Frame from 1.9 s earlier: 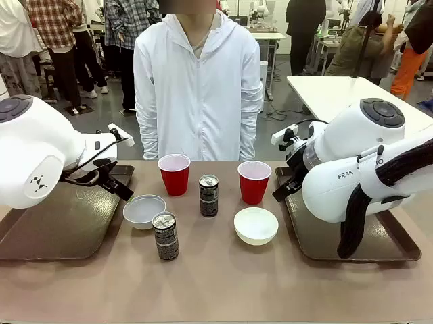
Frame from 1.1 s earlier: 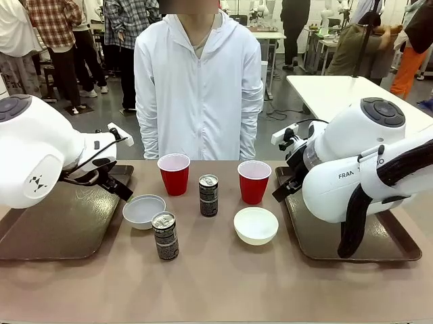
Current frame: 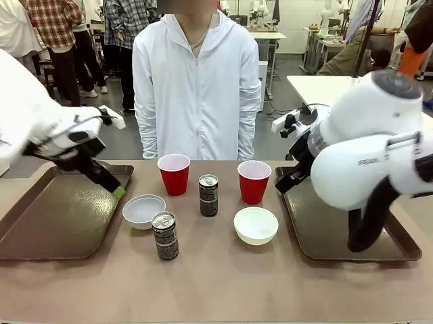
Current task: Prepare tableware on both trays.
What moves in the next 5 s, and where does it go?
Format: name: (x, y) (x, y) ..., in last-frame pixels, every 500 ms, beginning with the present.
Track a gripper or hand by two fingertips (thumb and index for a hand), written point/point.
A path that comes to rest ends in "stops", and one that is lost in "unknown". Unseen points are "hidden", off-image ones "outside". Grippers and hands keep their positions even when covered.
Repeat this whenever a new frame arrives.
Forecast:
red plastic cup: (175, 174) (175, 174) (175, 174) (175, 174) (175, 174) (175, 174) (175, 174) (175, 174) (175, 174) (175, 173) (171, 99)
hand on the left: outside outside outside outside outside outside (162, 150)/(158, 155) (170, 150)/(155, 166) (181, 164)/(160, 178) (183, 164)/(162, 176) (188, 109)/(175, 117)
robot's left gripper: (124, 195)/(103, 181) (55, 209)/(38, 191) (61, 208)/(43, 193) (40, 195)/(35, 204) outside outside outside stops
robot's right gripper: (302, 175)/(279, 191) (344, 182)/(315, 200) (336, 187)/(310, 194) (382, 184)/(371, 163) (412, 201)/(408, 176) (419, 199)/(417, 176) (420, 200)/(417, 176) (420, 200)/(417, 177) (420, 200)/(417, 177) (413, 199)/(407, 177) (343, 194)/(313, 180)

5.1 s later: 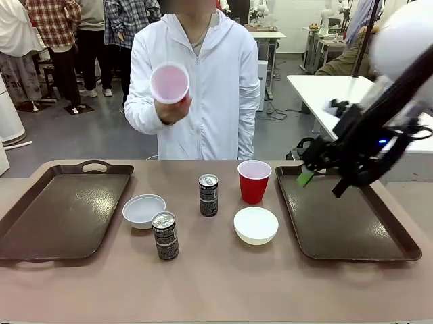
red plastic cup: (170, 84) (175, 80) (91, 140) (49, 176) (49, 180) stops
white bowl: (256, 225) (256, 225) (256, 225) (256, 225) (256, 225) (254, 225) (257, 216) (259, 206) (261, 196) (323, 175) (342, 161)
hand on the left: (189, 99)/(177, 105) (193, 96)/(180, 99) (106, 135)/(81, 149) (69, 176)/(37, 185) (67, 157)/(47, 151) outside outside outside outside outside outside
hand on the right: outside outside outside outside outside outside outside outside outside (221, 150)/(223, 155) (212, 164)/(221, 161)
robot's right gripper: (336, 196)/(302, 184) (323, 206)/(287, 206) (322, 207)/(286, 206) (299, 225)/(265, 226) (275, 233)/(269, 234) (271, 227)/(270, 227) (272, 225)/(271, 225) (273, 219)/(272, 219) (286, 193)/(285, 193) (344, 172)/(343, 172) (366, 160)/(364, 160)

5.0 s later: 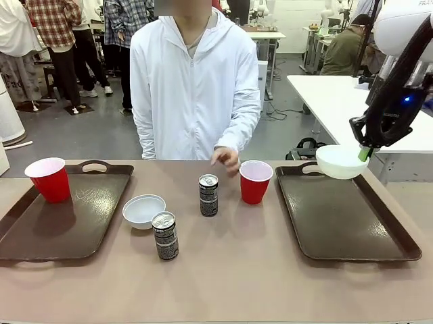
black drink can: (208, 196) (208, 196) (235, 172) (262, 149) (288, 136) (309, 162) (326, 184) stops
white bowl: (342, 161) (346, 165) (347, 174) (348, 184) (353, 194) (375, 212) (387, 221) (355, 206) (335, 211) (334, 217) (336, 224)
hand on the right: (212, 164)/(221, 161) (195, 190)/(216, 196) (222, 166)/(241, 173) (249, 143)/(265, 150) (274, 130)/(291, 137) (294, 161)/(321, 165) (299, 181)/(330, 184) (258, 165)/(270, 168) outside outside outside
robot's right gripper: (366, 160)/(364, 160) (371, 163)/(370, 163) (390, 175)/(389, 175) (377, 188)/(376, 188) (369, 194)/(368, 194) (424, 215)/(422, 215) (417, 218)/(415, 218) (373, 202)/(372, 202) (356, 209)/(355, 209) (358, 217)/(351, 216) (368, 212)/(344, 210)

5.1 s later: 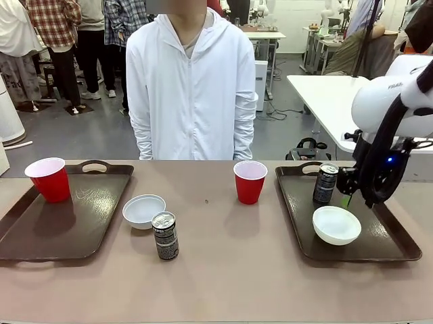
black drink can: (166, 236) (166, 236) (166, 236) (166, 236) (166, 236) (166, 236) (164, 231) (160, 185) (174, 65) (188, 48) (158, 94)
hand on the left: outside outside (156, 157)/(151, 161) (160, 154)/(154, 162) (174, 196)/(145, 216) (176, 213)/(152, 229) (176, 221)/(156, 235) (172, 176)/(153, 190) (192, 68)/(173, 73) (204, 45)/(176, 44) (173, 89)/(152, 93)
robot's left gripper: outside outside outside outside outside (9, 101)/outside (58, 136)/(21, 133) (80, 147)/(44, 145) (78, 150)/(42, 147) (30, 176)/outside (55, 171)/(21, 167)
robot's right gripper: (371, 206)/(344, 205) (390, 182)/(352, 180) (394, 179)/(354, 177) (393, 178)/(354, 177) (404, 179)/(365, 170) outside/(420, 140) outside outside stops

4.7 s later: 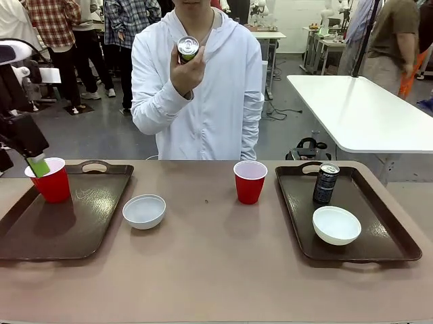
black drink can: (188, 49) (138, 124) (101, 173) (90, 185) stops
hand on the left: (204, 47)/(176, 46) (153, 116)/(136, 125) (113, 166)/(95, 172) (105, 176)/(81, 172) outside outside outside outside outside outside outside
robot's left gripper: (41, 175)/(8, 170) (76, 166)/(39, 164) (66, 199)/(33, 191) (30, 223)/(0, 210) (88, 199)/(53, 192) (140, 197)/(105, 194) (145, 199)/(111, 198) (147, 196)/(113, 196) (148, 206)/(118, 206) (142, 215)/(123, 214) (135, 214)/(129, 213)

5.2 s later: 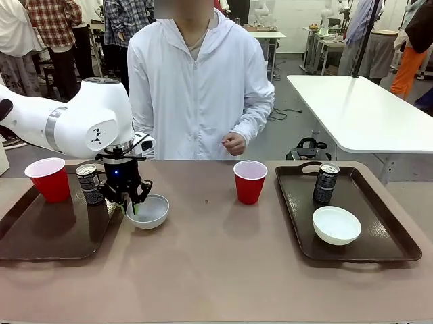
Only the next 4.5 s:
red plastic cup: (250, 182) (250, 182) (239, 168) (196, 84) (185, 61) (240, 129) (298, 162) (302, 171) stops
light grey bowl: (147, 211) (151, 211) (124, 190) (86, 191) (71, 187) (74, 196) (66, 212) (70, 225) (66, 228) (66, 228)
hand on the right: (223, 141)/(225, 145) (231, 178)/(266, 181) (223, 161)/(257, 172) (210, 87)/(186, 97) (206, 66)/(168, 75) (229, 126)/(253, 136) (283, 161)/(314, 167) (285, 161)/(317, 157) outside outside
robot's left gripper: (137, 213)/(127, 213) (133, 210)/(132, 210) (107, 187)/(106, 187) (62, 191)/(61, 191) (49, 188)/(47, 188) (52, 196)/(51, 196) (43, 211)/(42, 211) (53, 223)/(39, 223) (57, 209)/(27, 209) (52, 190)/(14, 189)

